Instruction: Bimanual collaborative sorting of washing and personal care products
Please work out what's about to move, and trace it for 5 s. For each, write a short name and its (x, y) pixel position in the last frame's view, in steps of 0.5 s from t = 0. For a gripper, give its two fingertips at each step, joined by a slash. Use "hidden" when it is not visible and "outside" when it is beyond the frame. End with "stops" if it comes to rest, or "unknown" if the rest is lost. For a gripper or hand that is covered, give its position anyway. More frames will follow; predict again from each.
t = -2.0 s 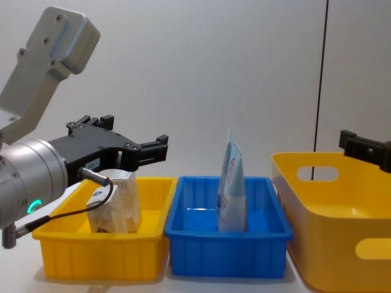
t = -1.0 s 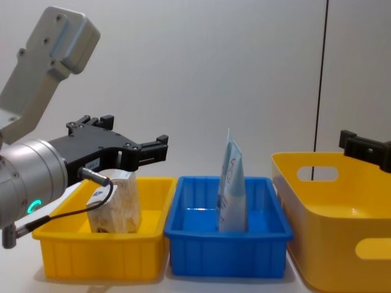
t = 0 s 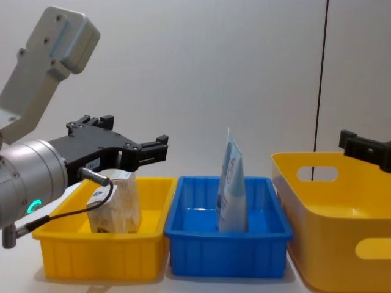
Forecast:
left gripper: (109, 120)/(164, 141) (106, 129)/(161, 148) (104, 139)/(158, 155) (99, 155)/(153, 169) (92, 167)/(145, 179) (86, 170)/(138, 179) (79, 168)/(132, 175) (77, 174)/(130, 180) (78, 184)/(130, 190) (79, 191)/(129, 196) (78, 197)/(128, 201)

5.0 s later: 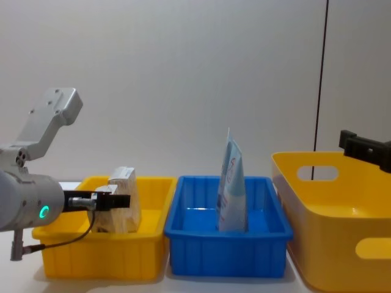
white leaf-patterned carton: (108, 221) (108, 221) (102, 220) (100, 219) (103, 195) (119, 157) (140, 134) (166, 126) (194, 124) (231, 143) (268, 162)
left gripper: (78, 197)/(128, 201) (82, 199)/(122, 202) (90, 200)/(113, 202) (91, 200)/(112, 202) (94, 174)/(114, 177) (110, 134)/(129, 139) (133, 109)/(152, 115) (158, 96)/(177, 107) (185, 89)/(205, 103) (221, 102)/(241, 118) (256, 114)/(277, 133)

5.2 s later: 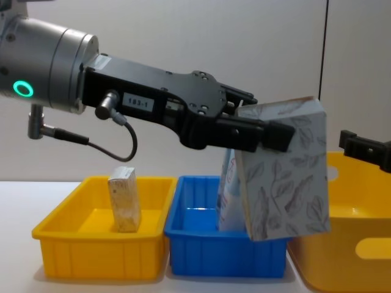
right gripper: (343, 139)/(390, 125) (343, 139)/(390, 125) (343, 139)/(390, 125) (345, 143)/(390, 129) (363, 147)/(390, 133) (383, 155)/(390, 138) (382, 168)/(390, 146) (361, 189)/(372, 162) (335, 202)/(347, 170) (309, 207)/(324, 172) (283, 212)/(301, 173)

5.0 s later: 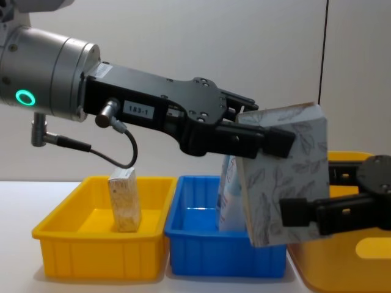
white leaf-patterned carton: (284, 175) (284, 175) (283, 176) (283, 181) (296, 182) (322, 171) (354, 155) (384, 138) (390, 122) (389, 112) (380, 114)
left gripper: (272, 125)/(293, 144) (272, 125)/(293, 144) (272, 126)/(293, 145) (282, 116)/(297, 153) (269, 107)/(288, 151) (240, 97)/(265, 131) (212, 102)/(247, 128) (187, 118)/(232, 141) (173, 129)/(223, 150) (168, 133)/(219, 153) (167, 134)/(217, 154)
right gripper: (283, 212)/(301, 173) (273, 208)/(290, 175) (274, 203)/(282, 183) (273, 206)/(282, 186) (285, 205)/(294, 187) (310, 191)/(318, 177) (340, 171)/(349, 161) (371, 152)/(381, 145) (390, 135)/(390, 129) (382, 124)/(388, 120) (364, 126)/(383, 122)

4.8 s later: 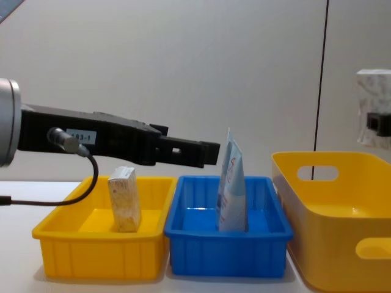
white leaf-patterned carton: (386, 110) (372, 120) (359, 135) (349, 171) (339, 207) (333, 228) stops
right gripper: (369, 121)/(384, 118) (357, 132)/(381, 128) (345, 141)/(377, 137) (332, 142)/(369, 139) (318, 143)/(361, 141) (299, 148)/(346, 145) (273, 158)/(320, 155) (247, 168)/(295, 164) (233, 173)/(281, 168) (222, 176)/(271, 170) (219, 177)/(258, 171)

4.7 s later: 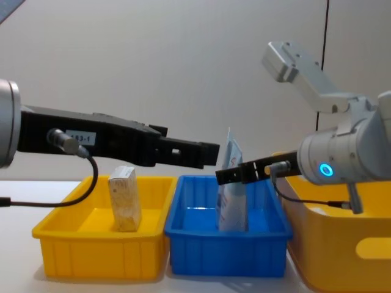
white and light blue tube: (233, 199) (232, 199) (232, 199) (230, 187) (229, 172) (237, 123) (265, 70) (303, 64) (328, 86) (357, 163) (362, 219)
right gripper: (218, 178)/(266, 171) (220, 176)/(252, 171) (221, 174)/(237, 171) (225, 159)/(236, 157) (228, 140)/(239, 138) (240, 91)/(250, 90) (272, 37)/(281, 38) (311, 31)/(320, 32) (334, 56)/(343, 56) (334, 75)/(363, 74) (325, 82)/(371, 80)

